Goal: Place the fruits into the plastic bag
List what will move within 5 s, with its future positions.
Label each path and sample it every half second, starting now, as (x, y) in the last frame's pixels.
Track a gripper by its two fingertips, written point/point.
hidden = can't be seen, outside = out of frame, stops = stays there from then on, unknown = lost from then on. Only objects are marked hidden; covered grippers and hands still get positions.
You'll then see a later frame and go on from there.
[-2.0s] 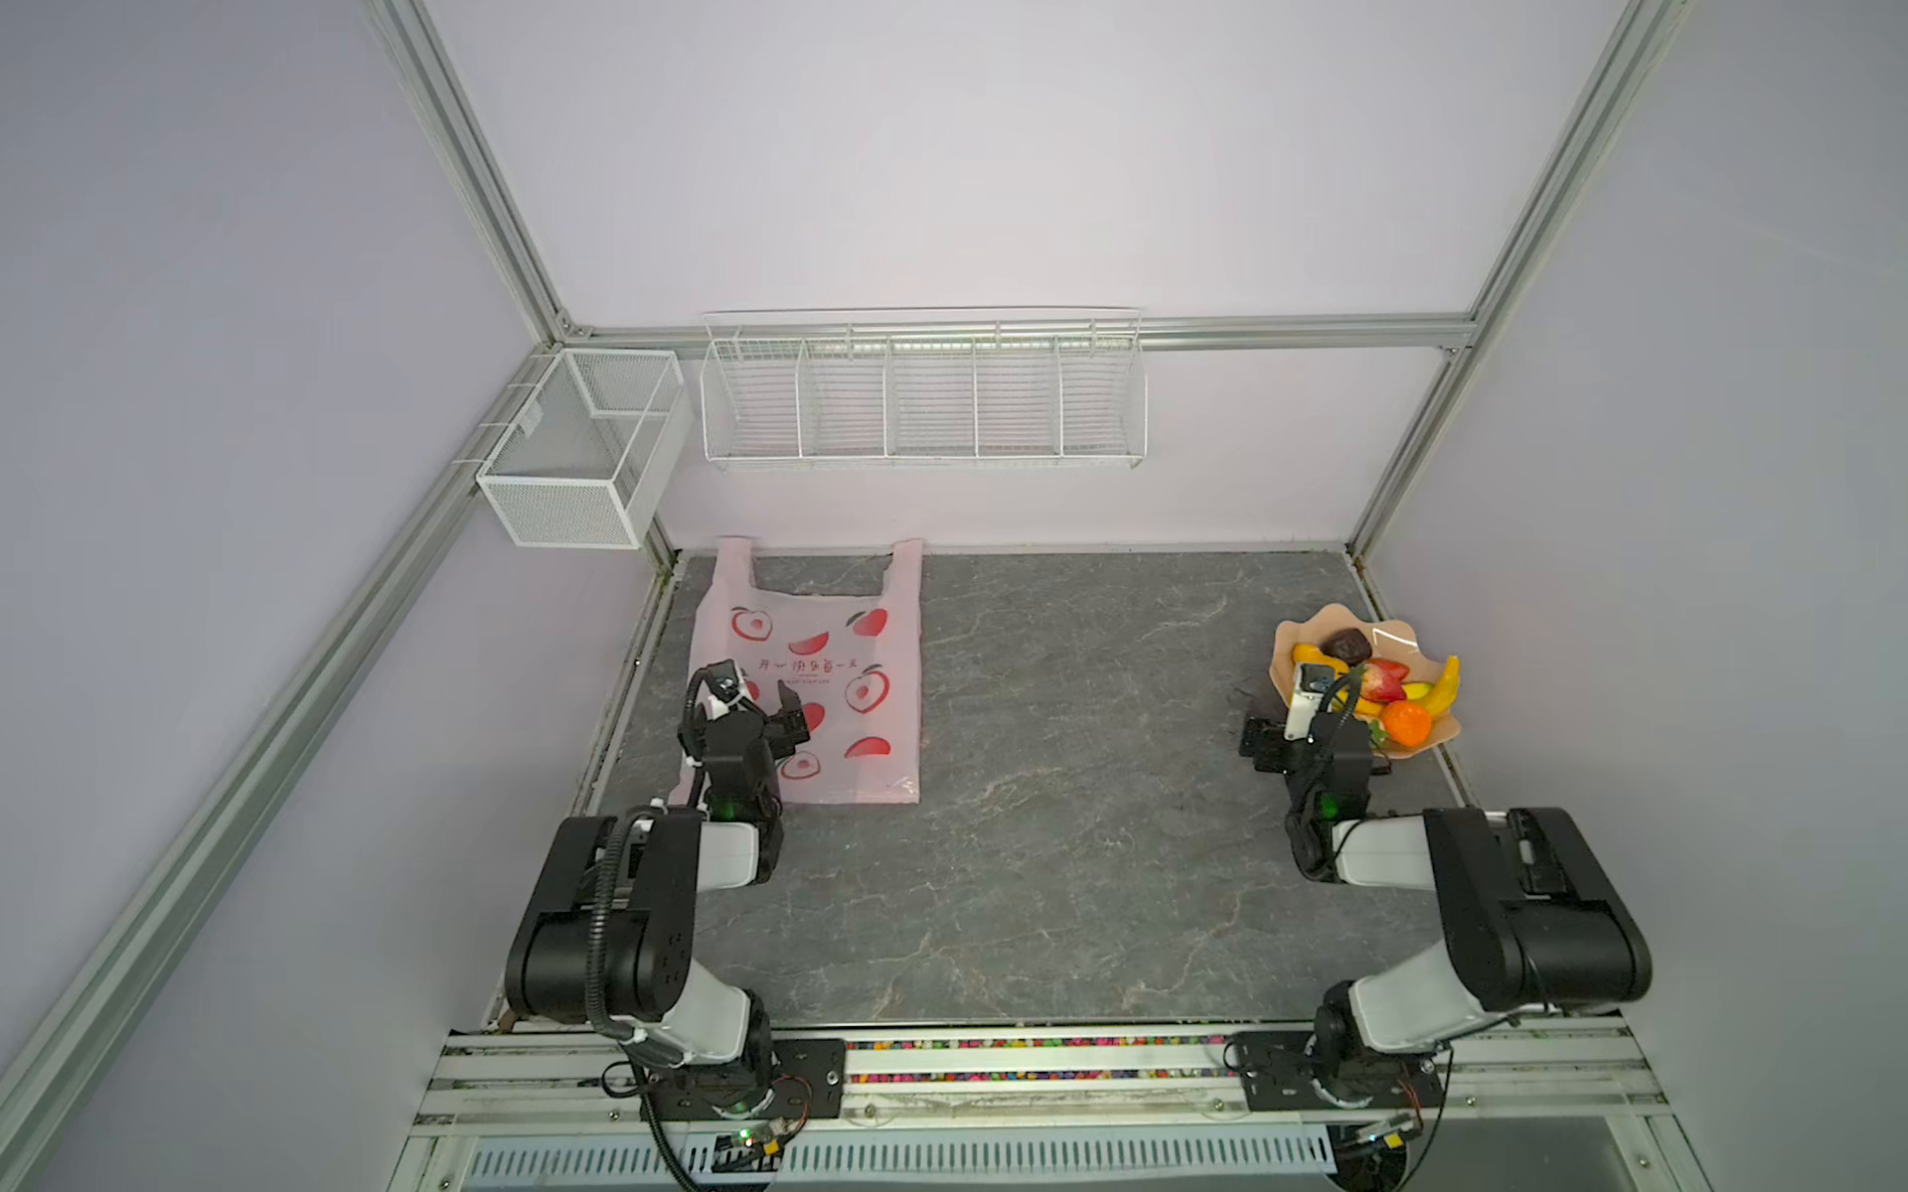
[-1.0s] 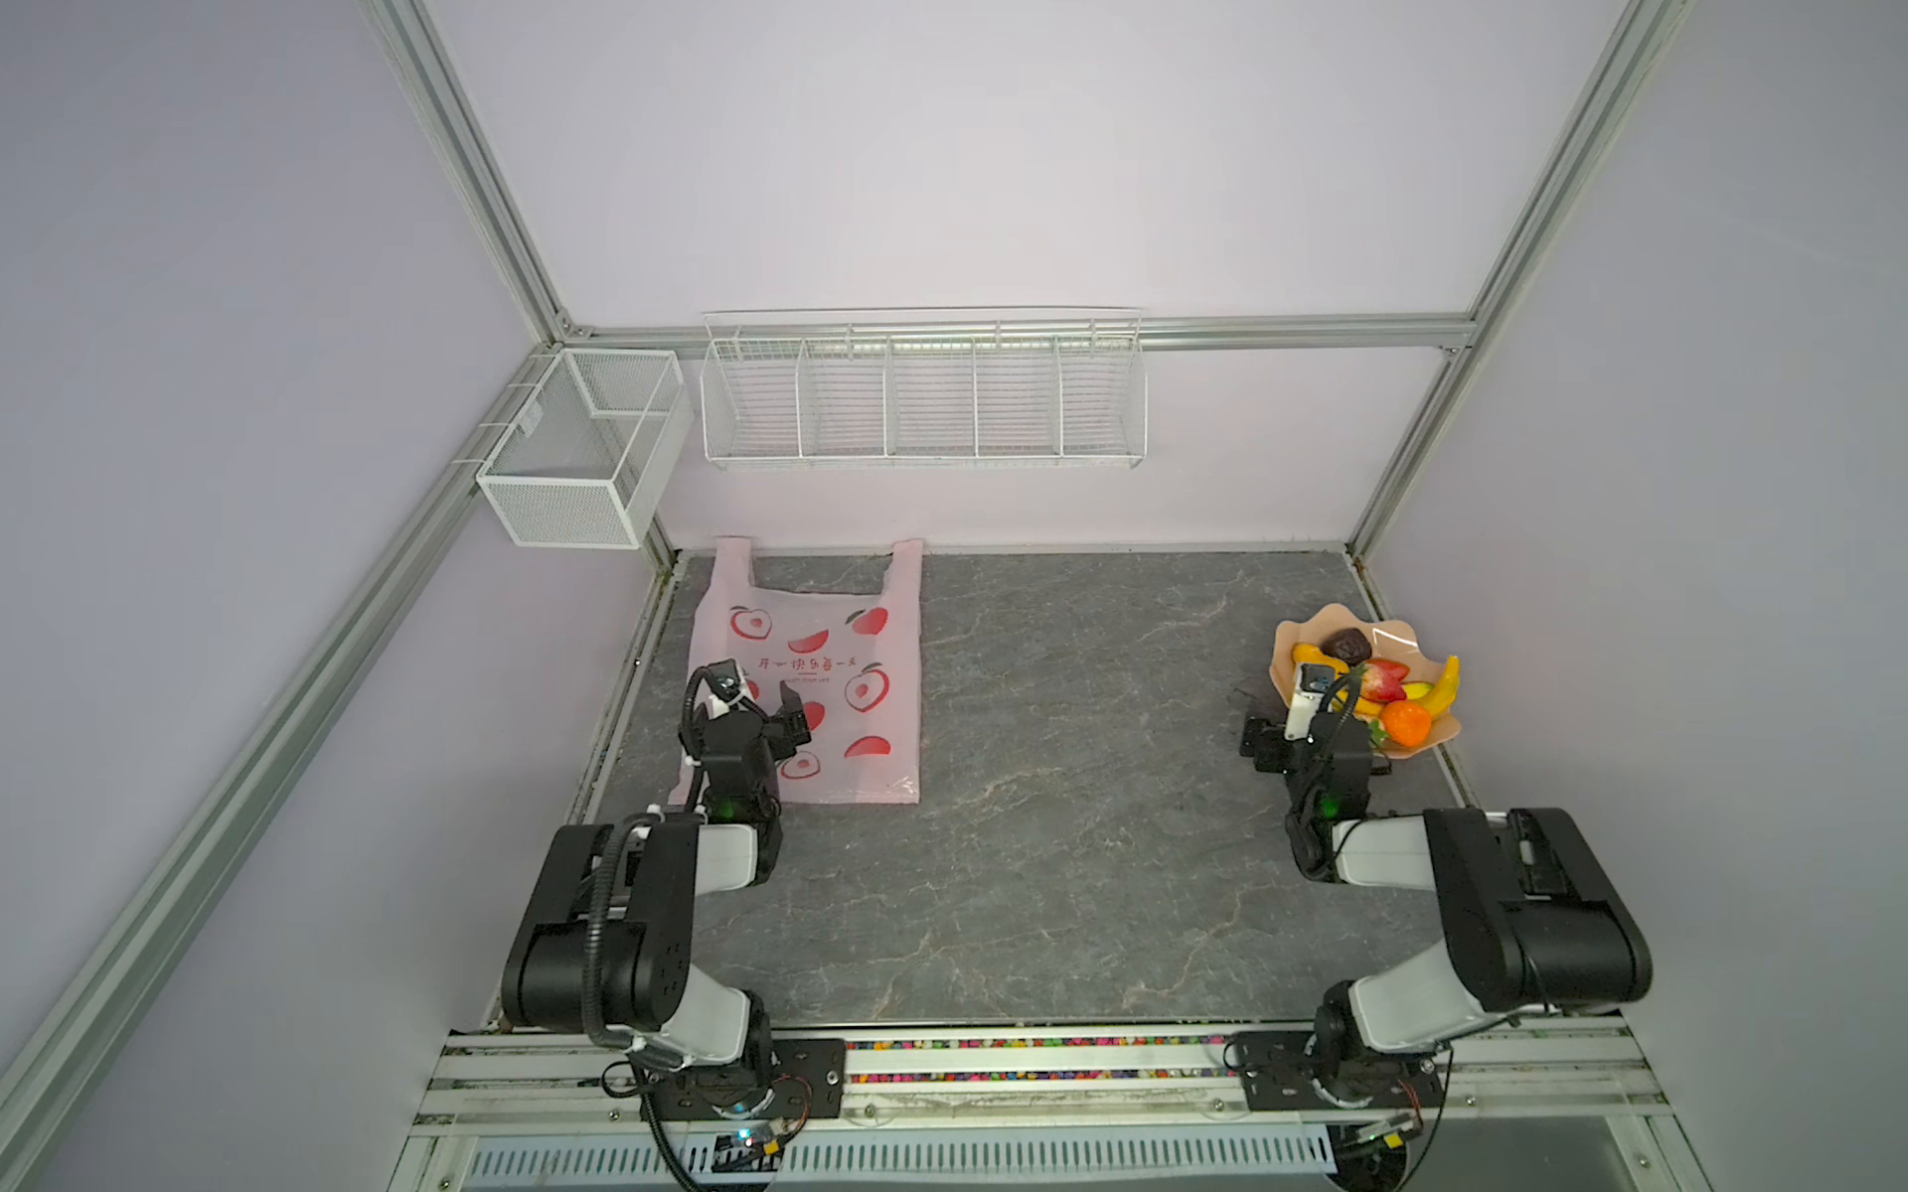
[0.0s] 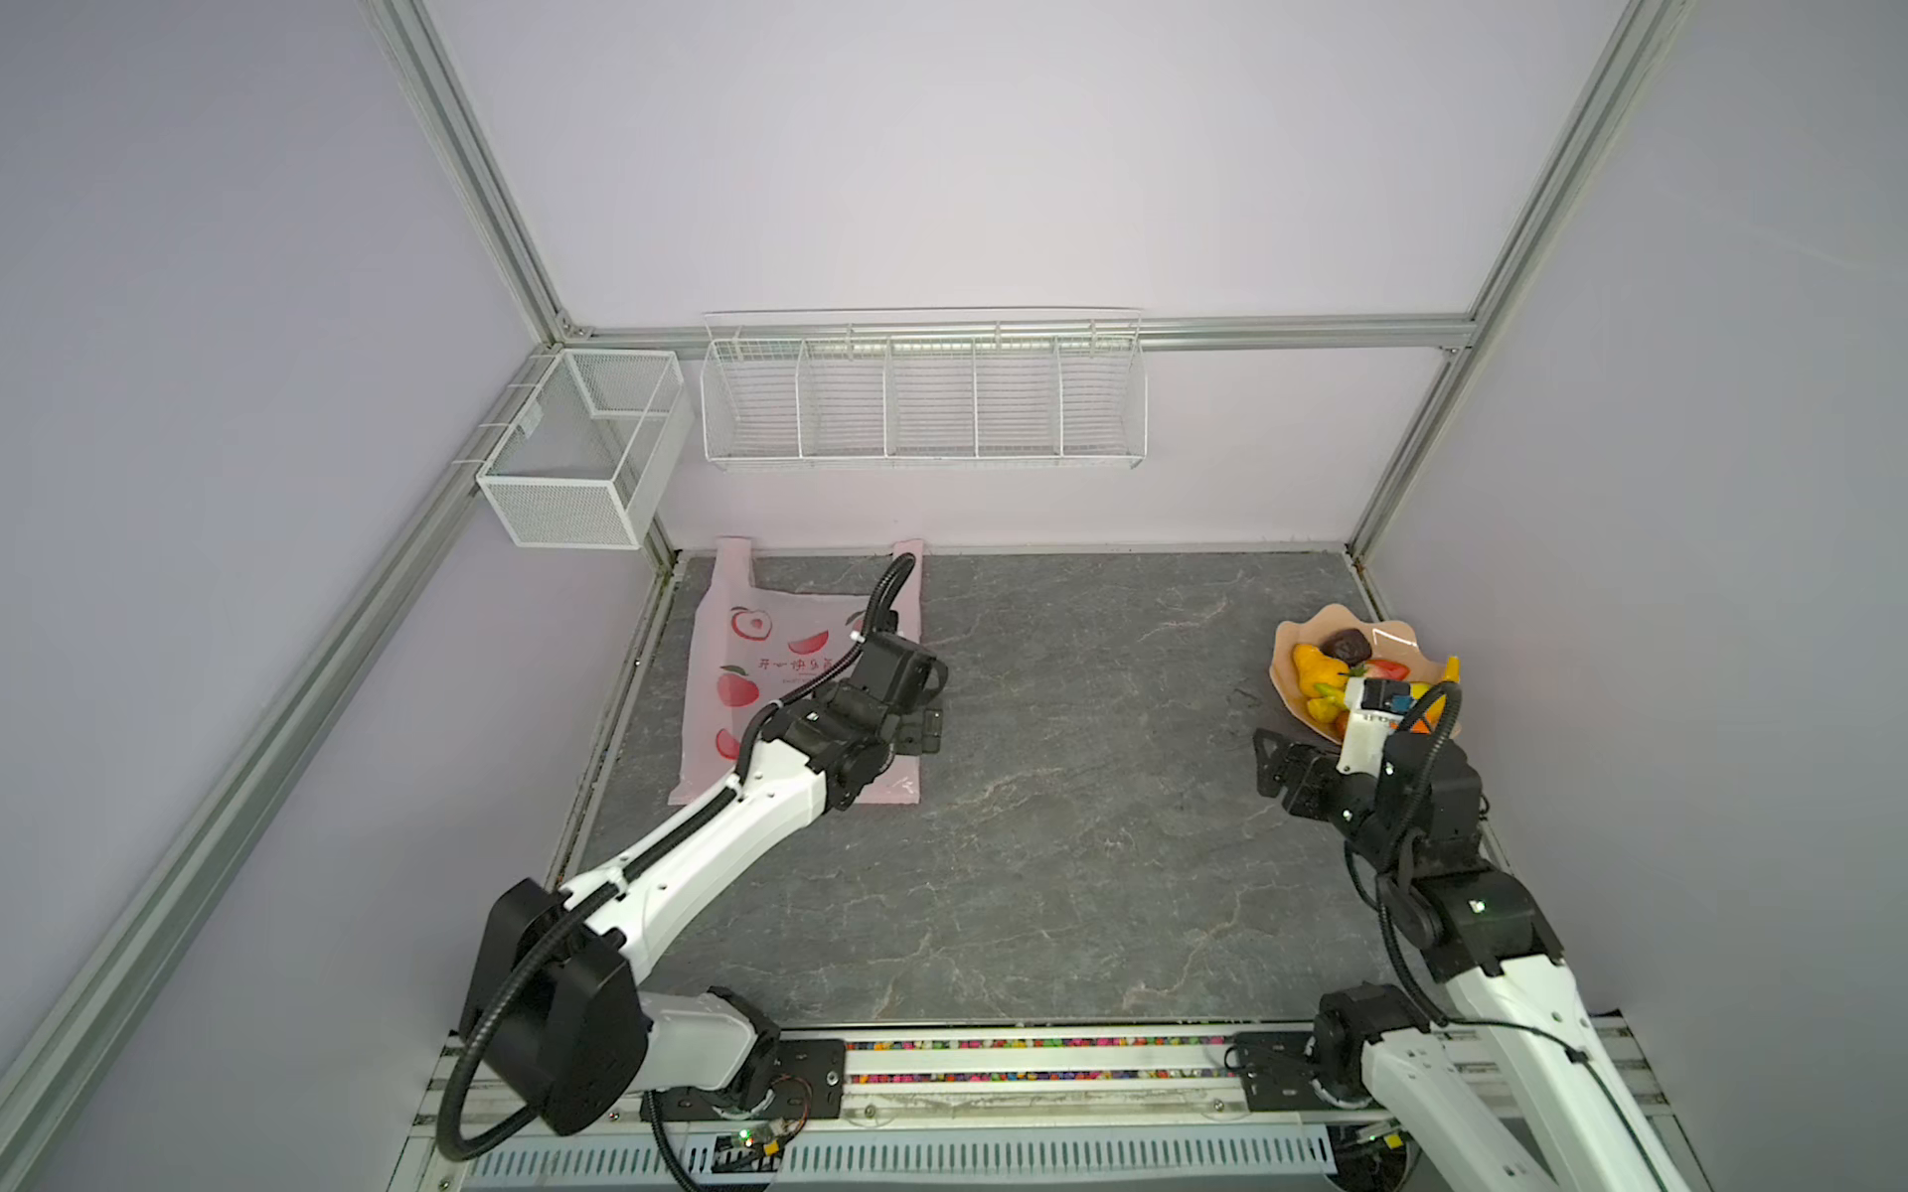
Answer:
pink plastic bag: (805, 688) (805, 688) (803, 692) (870, 742) (951, 793) (948, 796) (945, 775) (960, 775) (912, 796) stops
robot's left gripper: (847, 702)/(921, 708) (887, 708)/(934, 719) (905, 730)/(910, 732) (967, 798)/(968, 798) (1028, 909)/(1028, 910) (1019, 918)/(1019, 918) (994, 894)/(994, 895) (907, 767)/(986, 801) (941, 691)/(1013, 685) (993, 742)/(1055, 756) (997, 777)/(1035, 796)
robot's right gripper: (1256, 733)/(1321, 748) (1239, 733)/(1299, 751) (1239, 732)/(1298, 749) (1221, 686)/(1279, 708) (1154, 638)/(1202, 666) (1109, 711)/(1156, 739) (1126, 739)/(1134, 746) (1145, 780)/(1148, 784) (1048, 844)/(1082, 881) (1158, 789)/(1207, 837) (1223, 793)/(1281, 834)

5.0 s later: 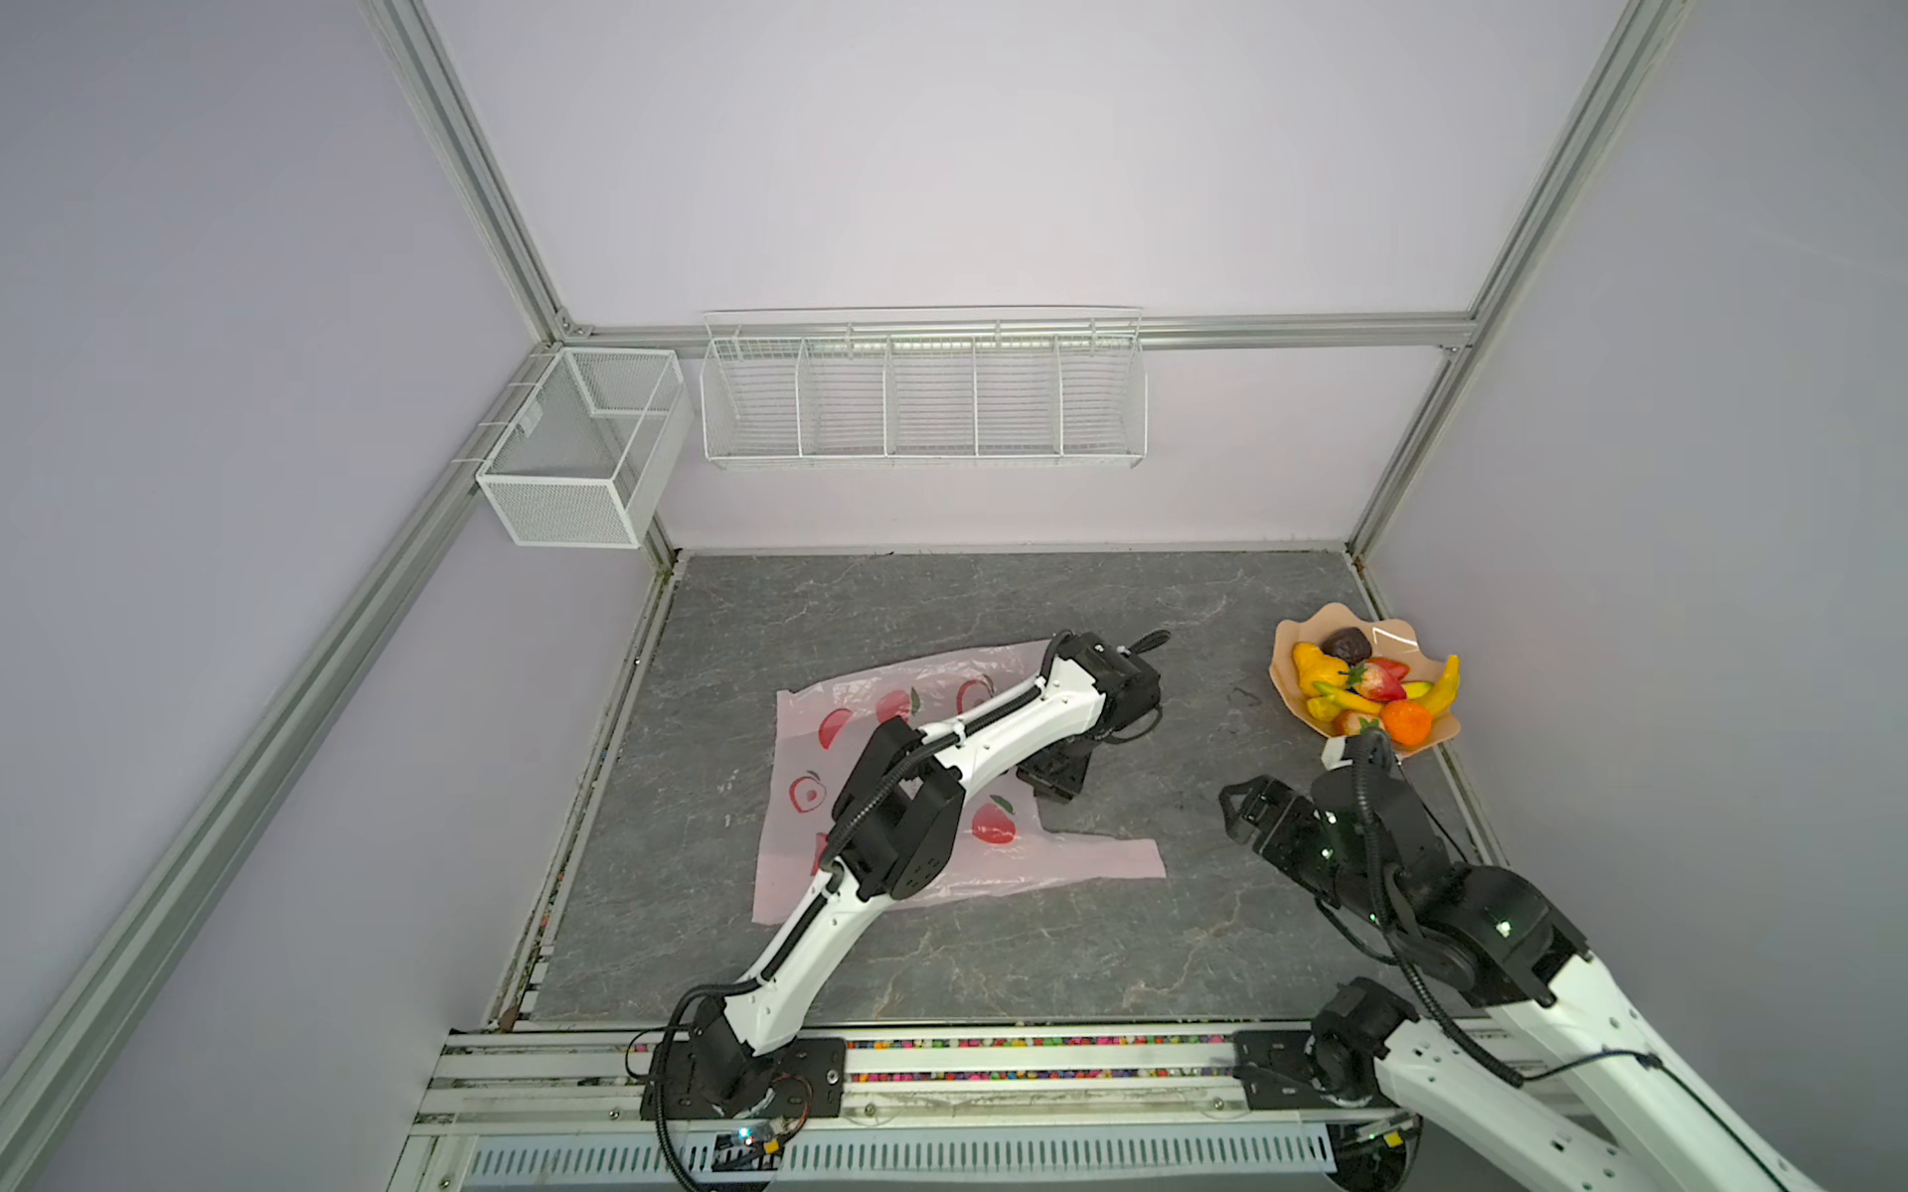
robot's left gripper: (997, 777)/(1035, 796) (995, 776)/(1020, 791) (997, 778)/(997, 778) (977, 719)/(978, 719) stops
robot's right gripper: (1223, 793)/(1281, 834) (1213, 766)/(1269, 805) (1238, 749)/(1290, 793) (1248, 741)/(1300, 786) (1302, 721)/(1367, 764) (1318, 698)/(1400, 726) (1360, 694)/(1429, 724) (1347, 713)/(1409, 742) (1339, 725)/(1393, 749) (1345, 728)/(1381, 743) (1353, 710)/(1386, 724)

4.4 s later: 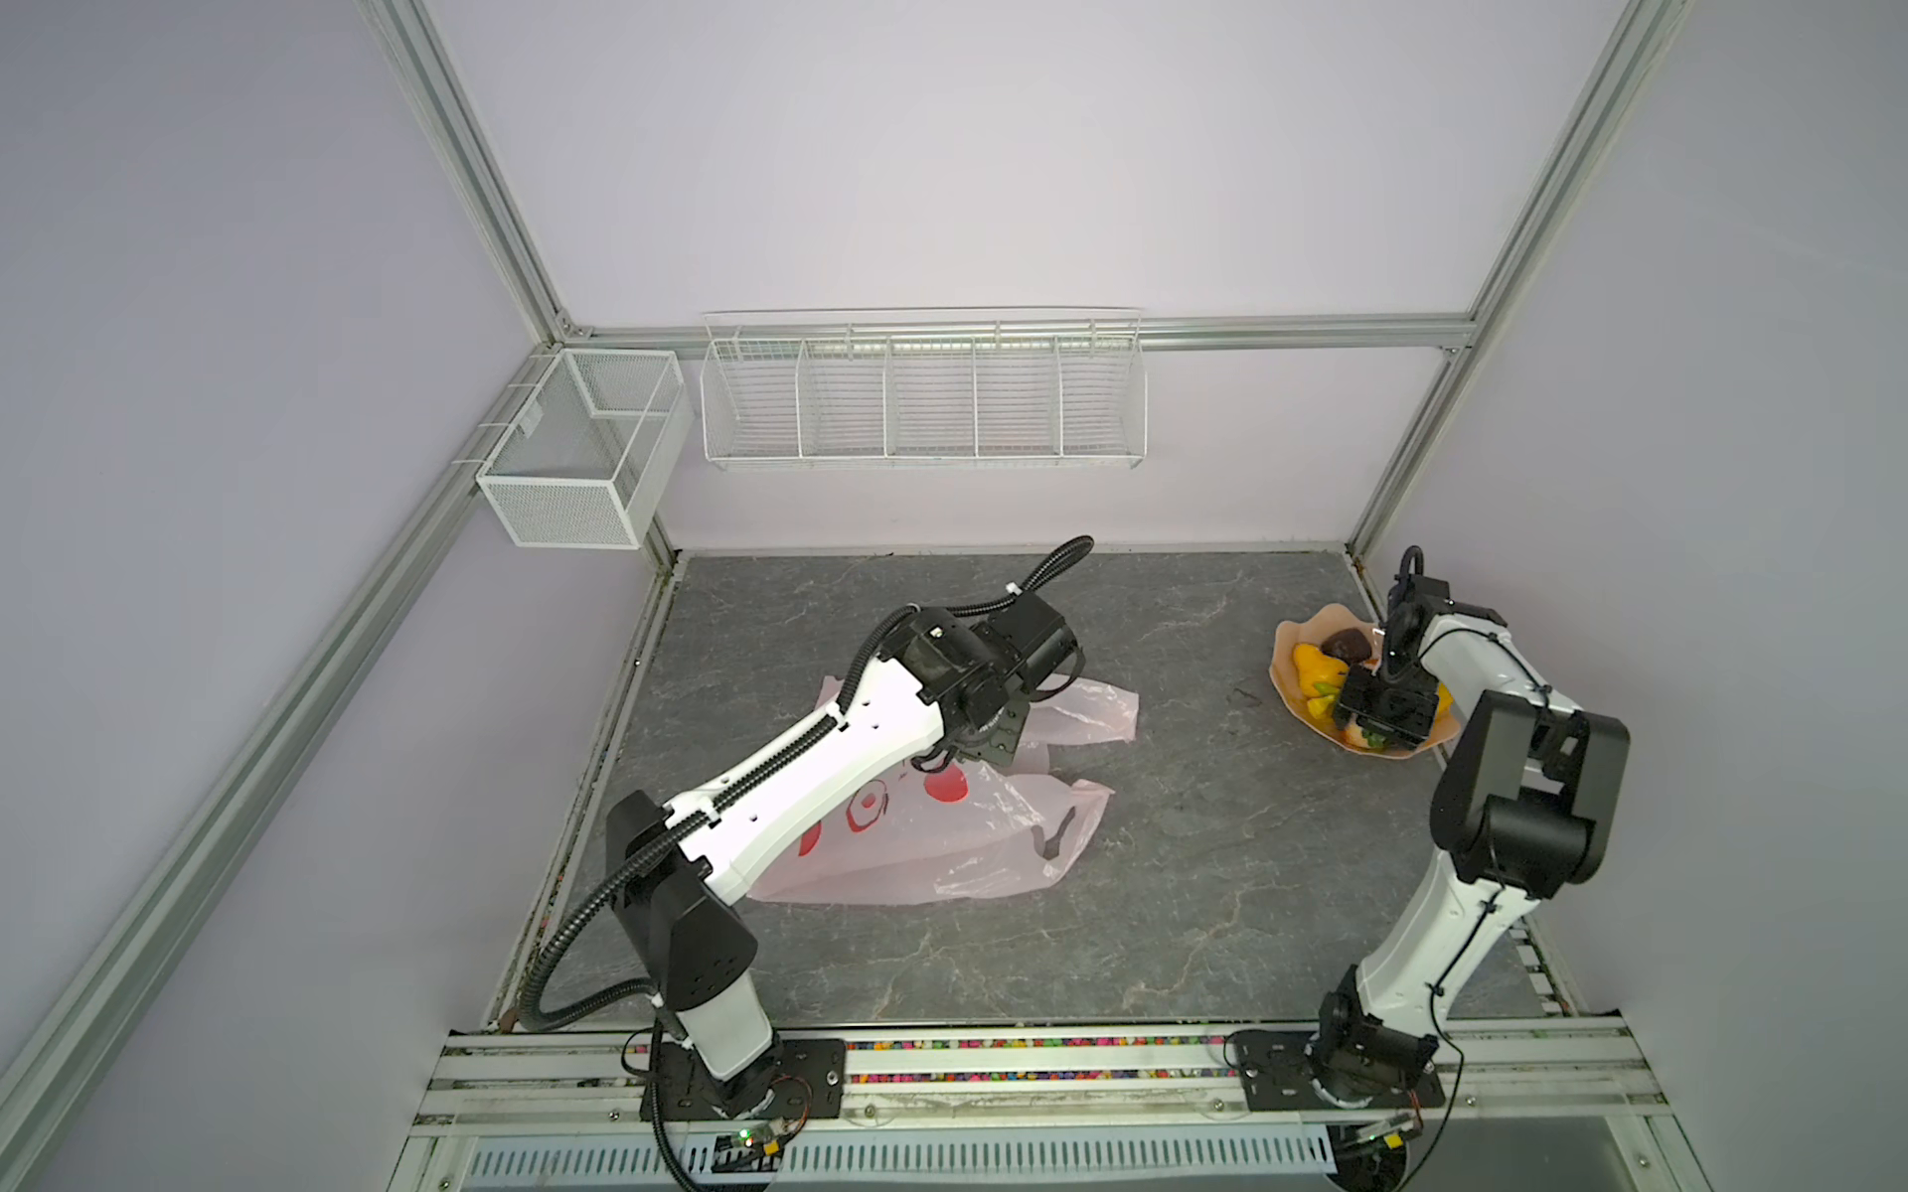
red fruit with green top: (1363, 730) hidden hidden hidden hidden (1222, 739) (1203, 770) (1127, 773) hidden hidden hidden
robot's right gripper: (1343, 727)/(1383, 744) (1350, 718)/(1383, 732) (1359, 697)/(1392, 712) (1330, 681)/(1358, 700) (1275, 663)/(1286, 686) (1233, 721)/(1242, 745) (1200, 781)/(1208, 806) (1132, 774)/(1142, 796) (1023, 779)/(1035, 798) (954, 787)/(967, 806) (922, 799)/(936, 818)

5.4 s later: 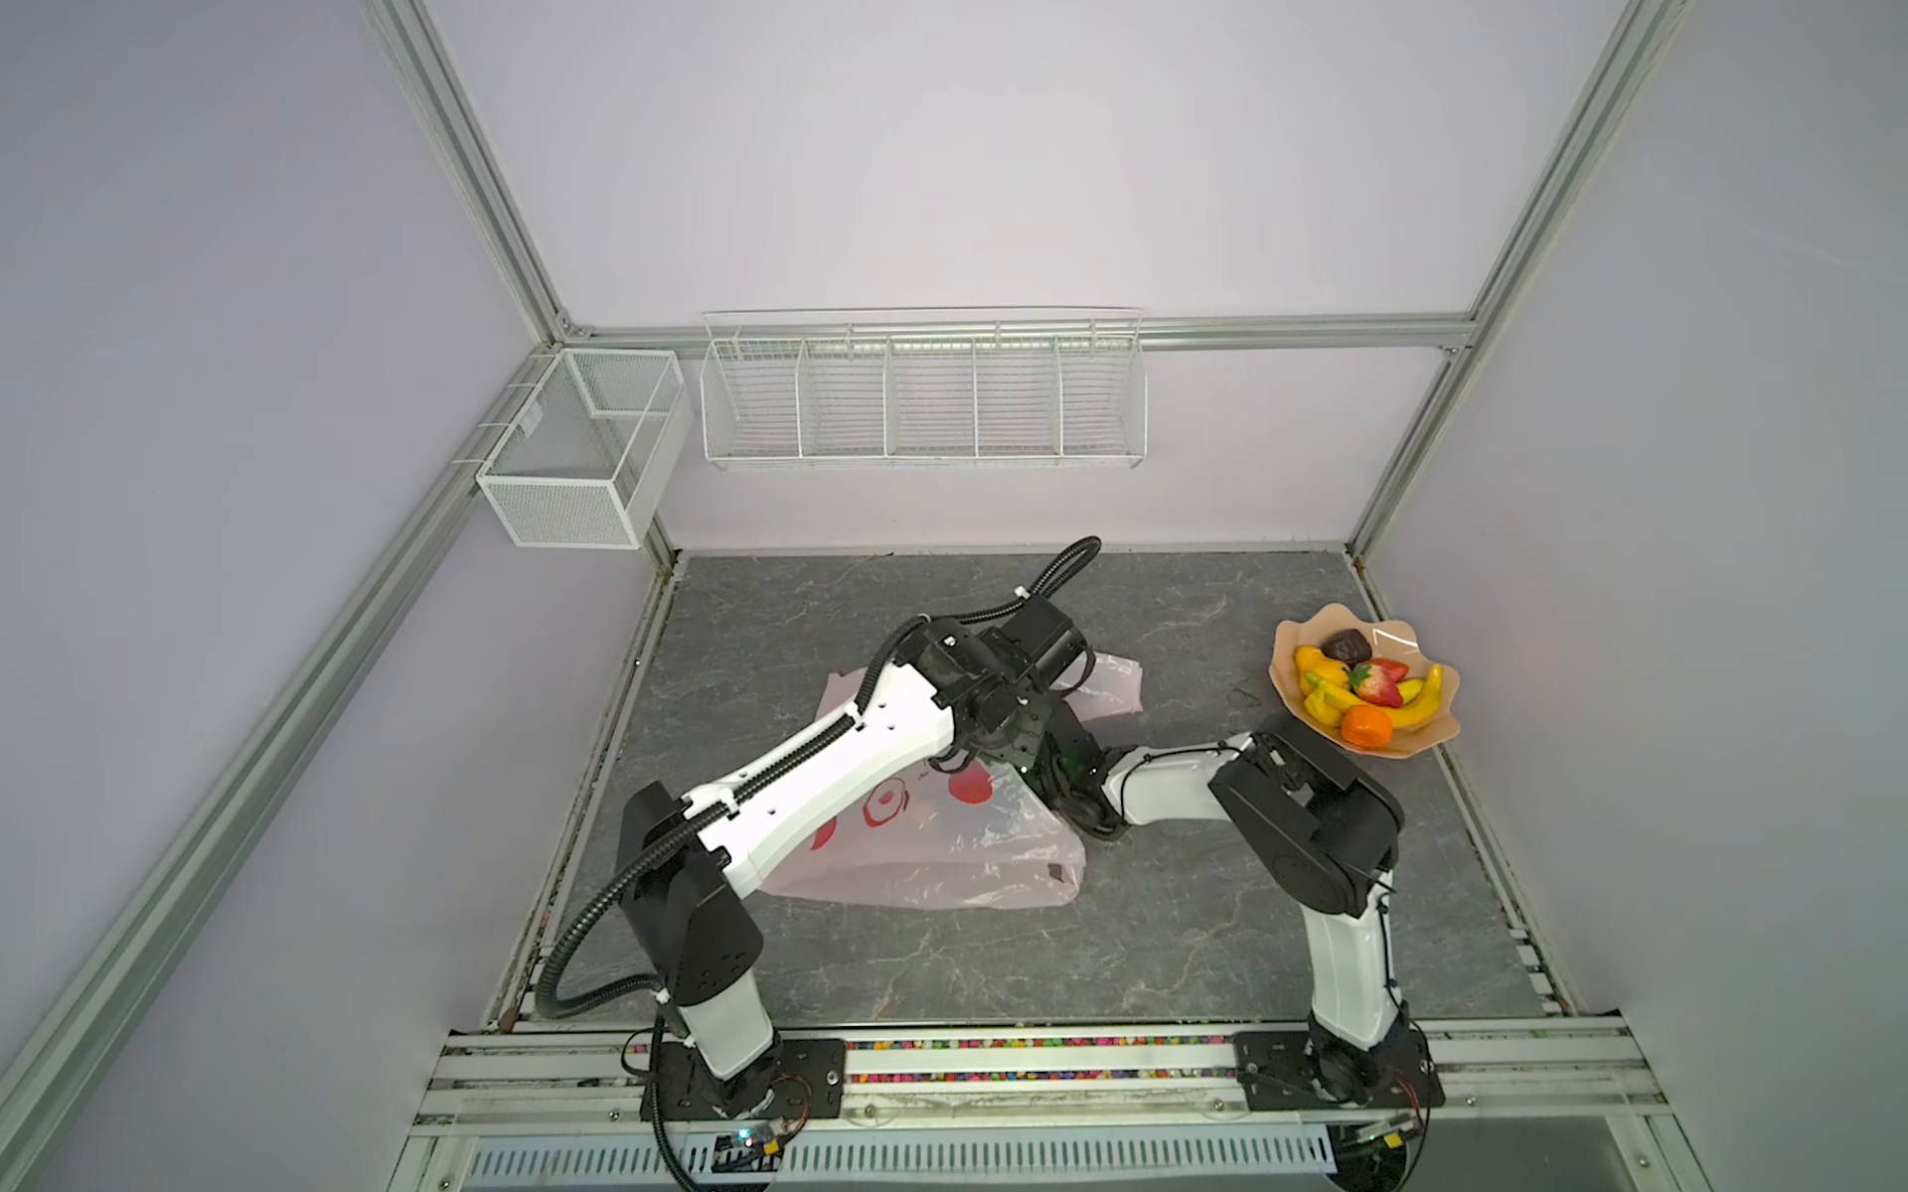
robot's right gripper: (919, 797)/(948, 831) (935, 784)/(970, 822) (987, 773)/(1024, 812) (1056, 760)/(1097, 801) (1143, 754)/(1189, 797) (1256, 744)/(1309, 801) (1325, 727)/(1386, 774) (1356, 719)/(1436, 756) (1356, 720)/(1420, 742) (1355, 716)/(1410, 732) (1344, 714)/(1398, 728)

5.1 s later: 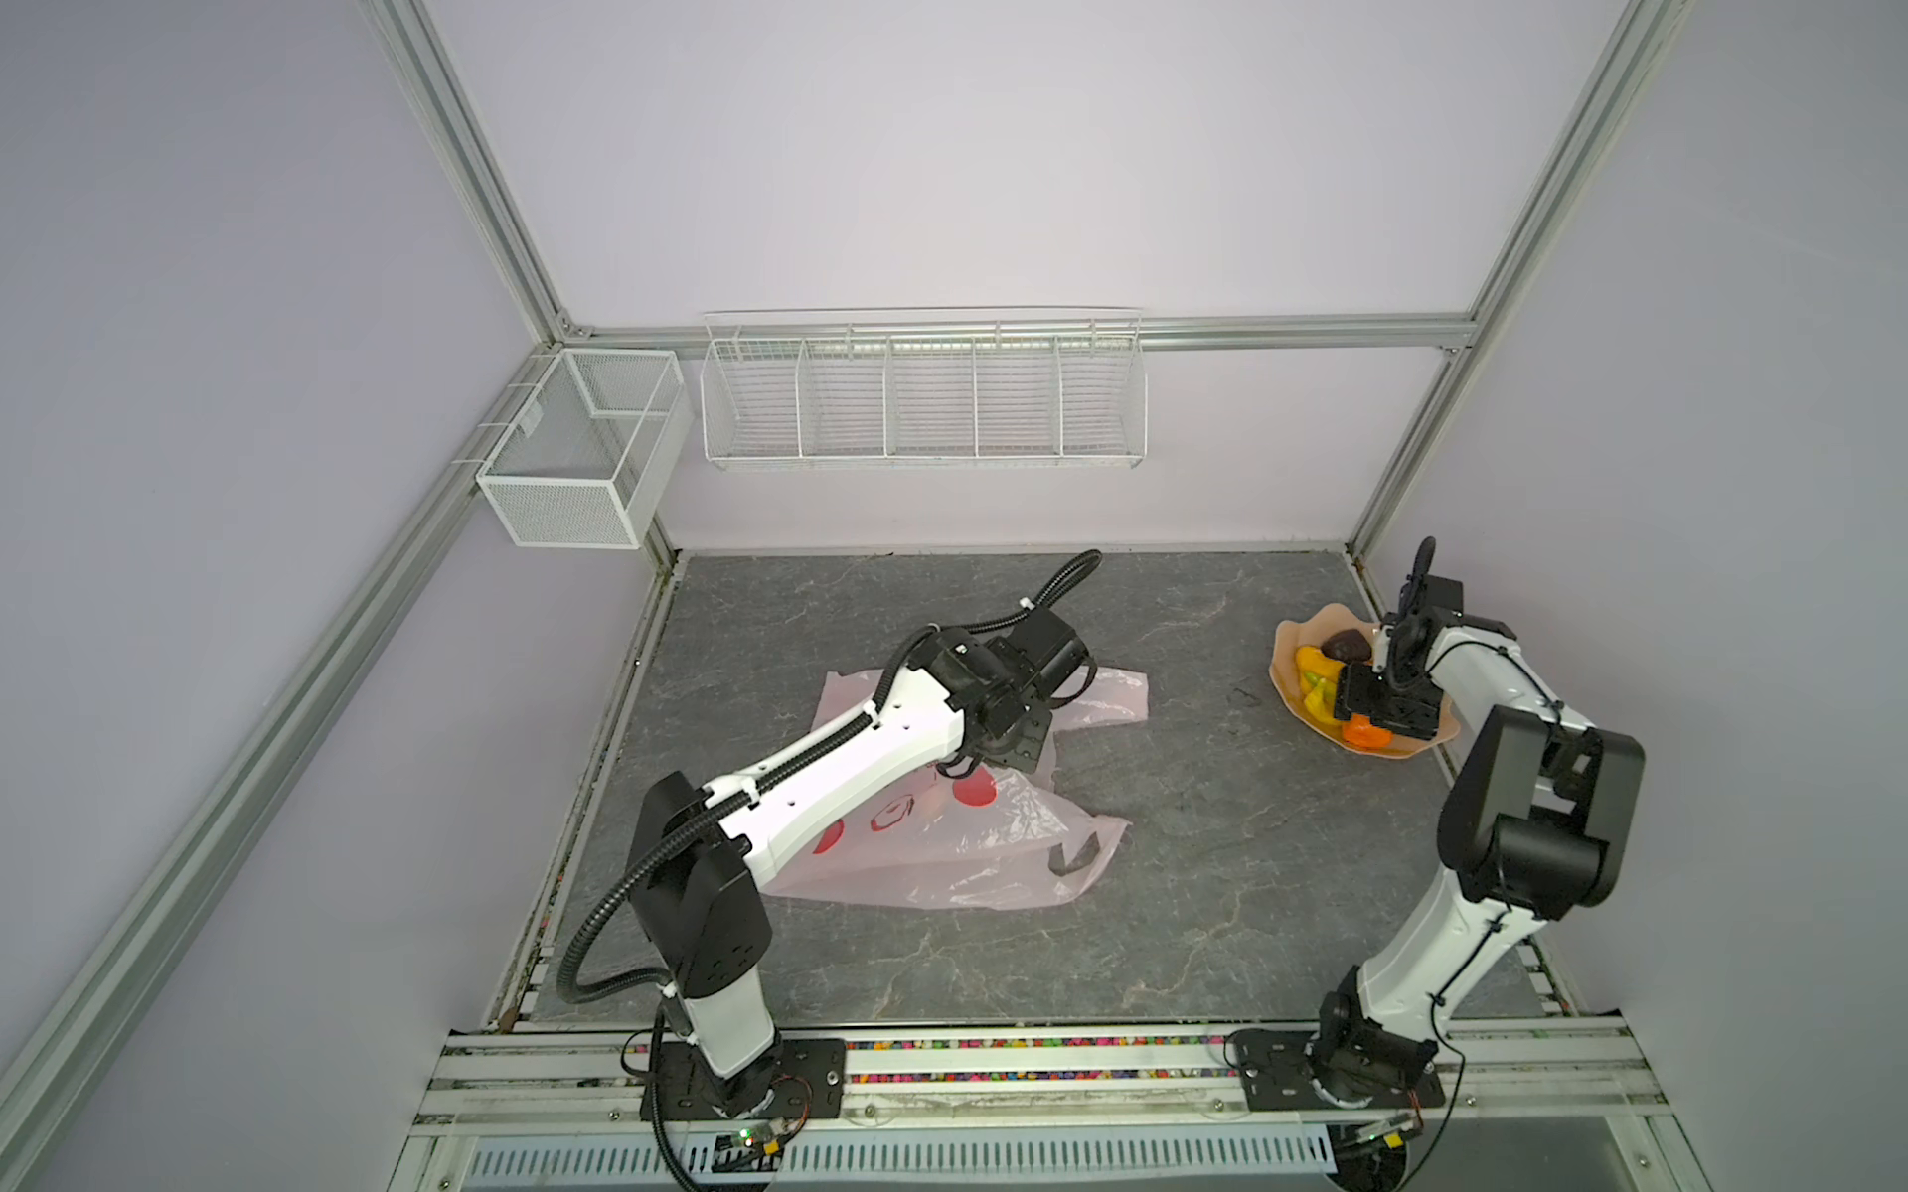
orange: (1365, 727) (1365, 725) (1371, 702) (1357, 677) (1305, 685) (1250, 728) (1212, 757) (1149, 762) (1076, 780) hidden hidden
robot's right gripper: (1339, 715)/(1392, 729) (1348, 716)/(1389, 726) (1360, 687)/(1401, 700) (1344, 656)/(1382, 673) (1288, 671)/(1313, 693) (1244, 716)/(1258, 743) (1211, 740)/(1222, 768) (1140, 742)/(1153, 767) (1055, 769)/(1070, 793) (981, 781)/(999, 803) (941, 792)/(962, 814)

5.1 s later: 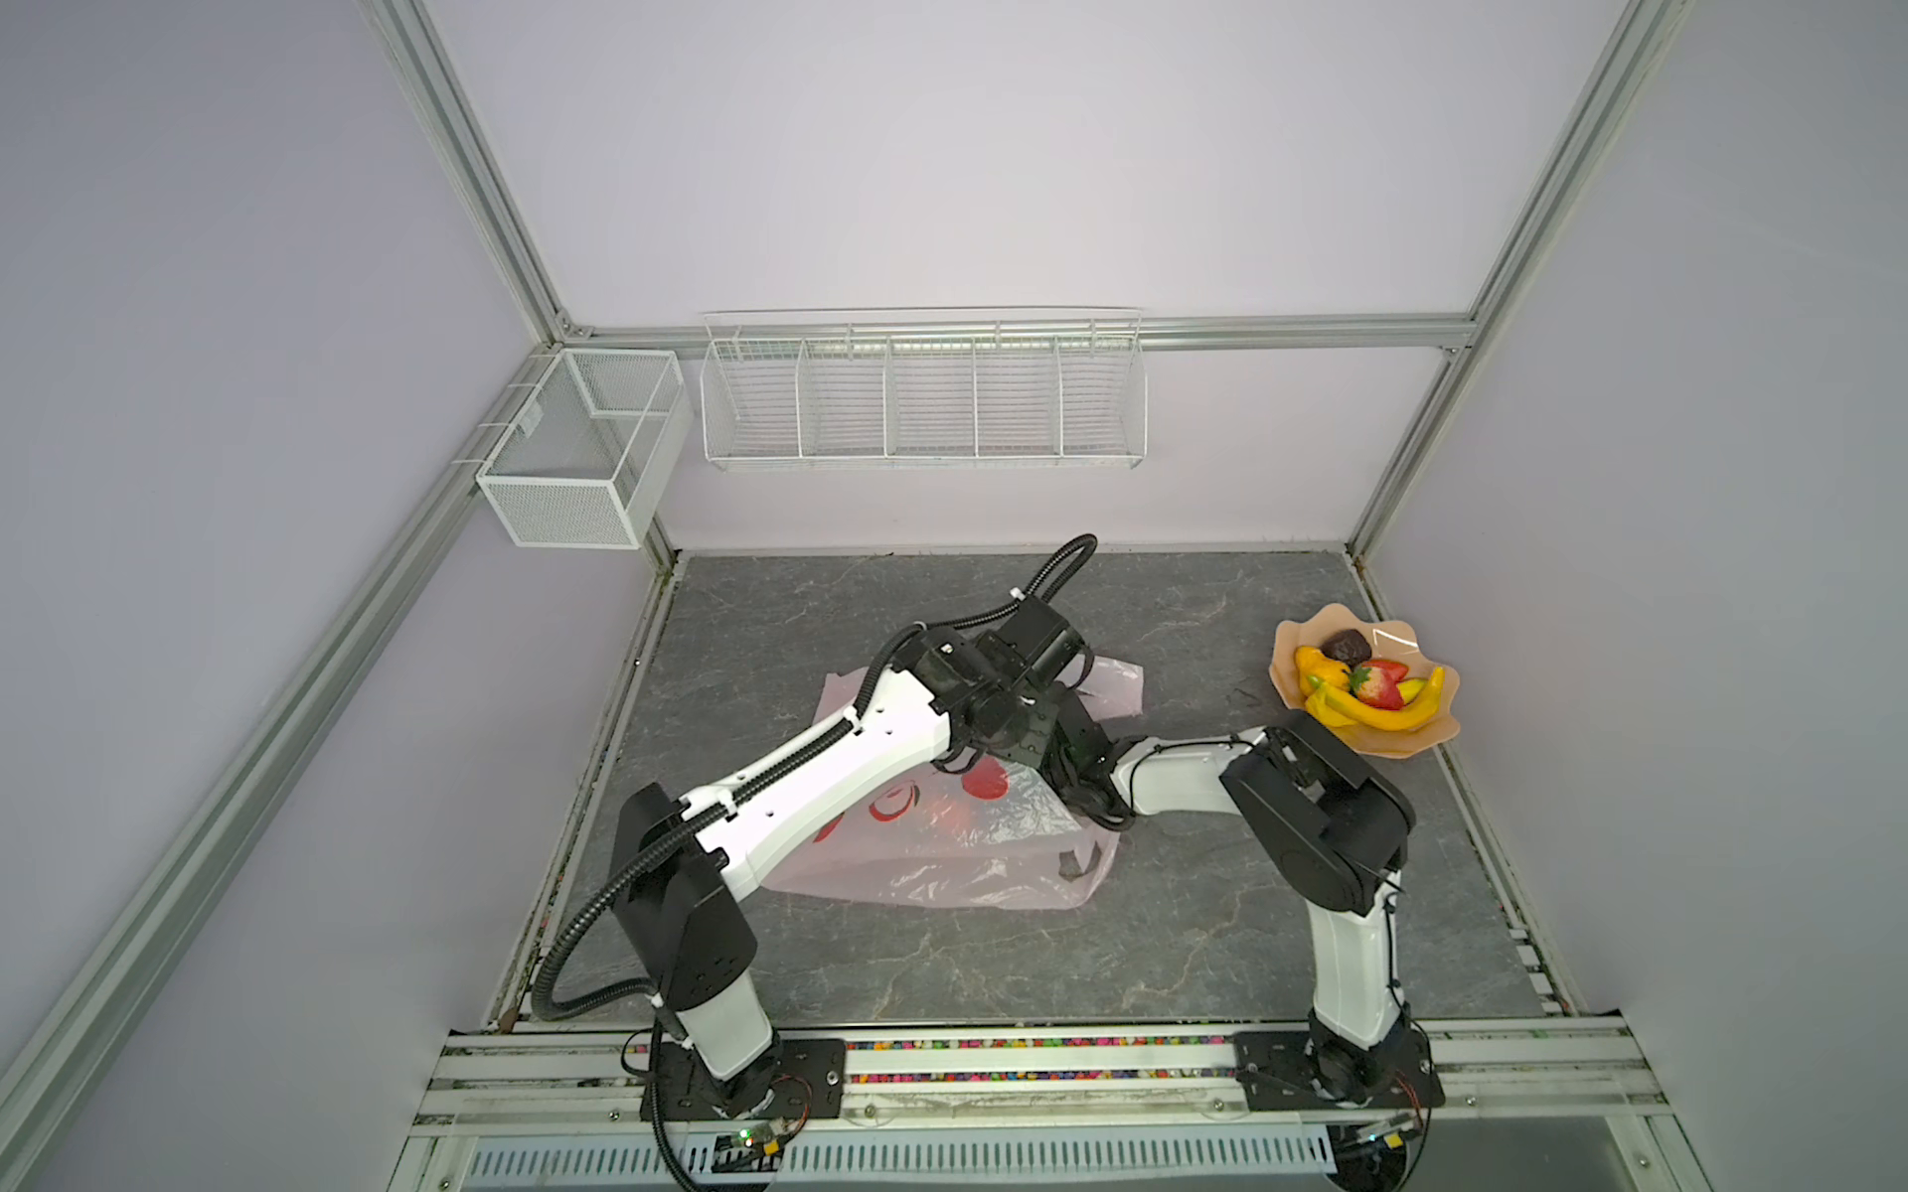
robot's right gripper: (937, 793)/(960, 816) (945, 787)/(987, 827) (1002, 785)/(1048, 826) (1084, 769)/(1132, 811) (1202, 748)/(1252, 797) (1294, 741)/(1343, 794) (1367, 701)/(1409, 748) (1413, 702)/(1464, 745) (1420, 698)/(1467, 733) (1368, 689)/(1413, 720) (1361, 666)/(1405, 694)

